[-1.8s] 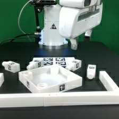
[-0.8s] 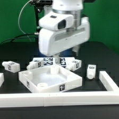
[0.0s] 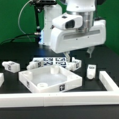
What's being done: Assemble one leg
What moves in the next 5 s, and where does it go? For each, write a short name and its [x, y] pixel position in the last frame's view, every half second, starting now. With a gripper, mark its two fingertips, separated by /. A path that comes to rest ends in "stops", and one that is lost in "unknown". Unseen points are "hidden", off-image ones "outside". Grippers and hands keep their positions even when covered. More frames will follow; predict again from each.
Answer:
white table leg: [91, 72] [91, 72] [91, 72] [92, 70] [95, 67] [96, 65] stops
gripper: [71, 62]/[87, 58] [81, 64]/[99, 64] [84, 70]/[101, 70] [88, 70]/[97, 70] [93, 64]/[100, 64] [93, 64]/[99, 64] [80, 54]/[95, 52] [80, 54]/[96, 52] [67, 57]/[83, 54] [47, 65]/[64, 60] [40, 73]/[56, 67]

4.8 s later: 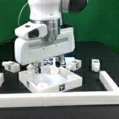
white square tabletop: [50, 79] [50, 79] [50, 79] [55, 79] [62, 79] [70, 80] [81, 83] stops
gripper: [39, 73]/[56, 68] [29, 76]/[47, 70] [19, 88]/[36, 81] [24, 86]/[31, 83] [27, 85]/[29, 84] [42, 82]/[43, 81] [56, 84]/[58, 84] [55, 84]/[58, 84] [38, 66]/[55, 63] [30, 65]/[45, 59] [17, 63]/[31, 58]

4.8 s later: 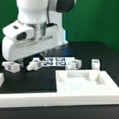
white table leg: [12, 67] [12, 67] [12, 67] [12, 67] [12, 67] [12, 67] [11, 67] [10, 67] [20, 43] [30, 44] [39, 45]
gripper: [25, 66]/[40, 60] [16, 64]/[31, 58] [9, 63]/[23, 57] [8, 64]/[22, 58] [2, 66]/[17, 61] [4, 69]/[19, 65] [6, 71]/[19, 68] [9, 70]/[15, 68] [18, 47]/[25, 46] [20, 45]/[27, 44] [41, 34]/[50, 33]

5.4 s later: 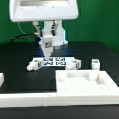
white table leg: [47, 45] [54, 46] [66, 49] [85, 57] [100, 63] [103, 67] [106, 70] [103, 73] [104, 75] [104, 75] [105, 76]
gripper: [42, 36]/[51, 36] [57, 34]/[67, 34] [66, 39]/[76, 39] [78, 41]/[89, 40] [99, 54]/[109, 53] [99, 56]/[109, 55] [101, 60]/[111, 60] [97, 64]/[106, 63] [99, 66]/[109, 66] [97, 67]/[116, 66] [97, 69]/outside

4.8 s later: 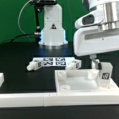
gripper: [102, 69]/outside [91, 69]/[113, 67] [97, 69]/[108, 69] [99, 69]/[108, 71] [102, 69]/[107, 72] [93, 68]/[114, 71] [91, 70]/[114, 70] [94, 72]/[113, 71] [100, 71]/[110, 72] [102, 70]/[108, 74] [96, 69]/[113, 74]

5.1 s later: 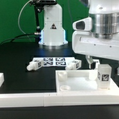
gripper: [95, 69]/[115, 73] [94, 71]/[117, 72] [99, 73]/[115, 72] [99, 73]/[110, 74] [100, 73]/[106, 75] [98, 71]/[113, 76] [97, 71]/[117, 76] [97, 71]/[118, 75] [95, 73]/[118, 73] [100, 73]/[111, 74] [100, 73]/[107, 75]

